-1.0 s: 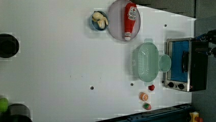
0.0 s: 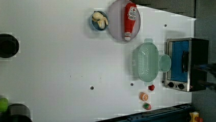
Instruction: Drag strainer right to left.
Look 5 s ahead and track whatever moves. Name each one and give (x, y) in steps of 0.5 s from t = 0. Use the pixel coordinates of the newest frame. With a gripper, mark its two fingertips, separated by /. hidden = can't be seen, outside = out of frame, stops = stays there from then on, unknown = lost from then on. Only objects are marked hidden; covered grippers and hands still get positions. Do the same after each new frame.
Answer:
green oval strainer: (145, 62) (145, 62) (145, 62) (143, 63) (138, 65) (133, 66) (127, 68) (117, 66) (108, 65) (100, 65) (92, 65)
robot gripper: (193, 67)/(192, 82) (159, 65)/(161, 79) (140, 59)/(142, 73) (136, 58)/(137, 72) (130, 61)/(132, 74) (124, 61)/(126, 75) (118, 62)/(120, 76) (109, 59)/(110, 75) (99, 57)/(100, 73) (90, 57)/(92, 73) (80, 57)/(82, 73)

